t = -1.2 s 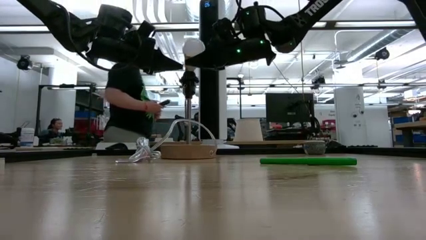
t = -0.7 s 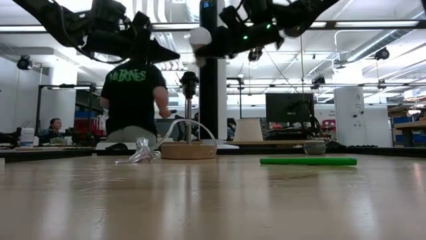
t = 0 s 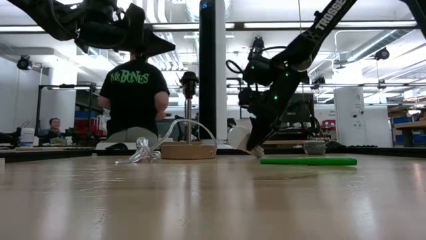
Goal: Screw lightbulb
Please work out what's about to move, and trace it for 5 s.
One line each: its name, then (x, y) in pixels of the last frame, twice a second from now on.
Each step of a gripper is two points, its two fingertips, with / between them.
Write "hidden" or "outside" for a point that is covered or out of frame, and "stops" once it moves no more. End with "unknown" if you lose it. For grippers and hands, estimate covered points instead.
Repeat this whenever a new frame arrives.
white lightbulb: (244, 141) (245, 144) (248, 147) stops
robot's left gripper: (175, 47)/(175, 47) (172, 53)/(172, 53) (138, 36)/(138, 36) (118, 46)/(118, 46) (108, 65)/(108, 65) (111, 73)/(111, 73) (94, 97)/(94, 97) stops
robot's right gripper: (250, 150)/(252, 150) (252, 156)/(254, 156) (243, 115)/(245, 118) (263, 41)/(259, 47) (308, 27)/(300, 33) (339, 30)/(330, 36) (342, 42)/(334, 47) stops

